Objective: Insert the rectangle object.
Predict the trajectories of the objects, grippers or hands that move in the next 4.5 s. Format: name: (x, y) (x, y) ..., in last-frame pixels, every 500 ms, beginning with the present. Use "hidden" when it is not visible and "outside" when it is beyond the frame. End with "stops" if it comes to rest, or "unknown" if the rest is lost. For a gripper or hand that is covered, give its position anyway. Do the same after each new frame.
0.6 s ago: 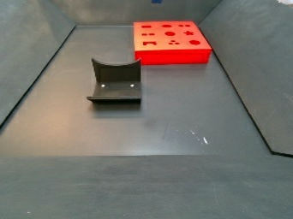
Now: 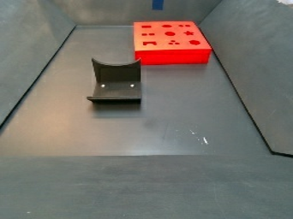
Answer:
blue rectangular peg: (158, 5) (150, 6) (142, 7) (143, 8) (147, 11) stops

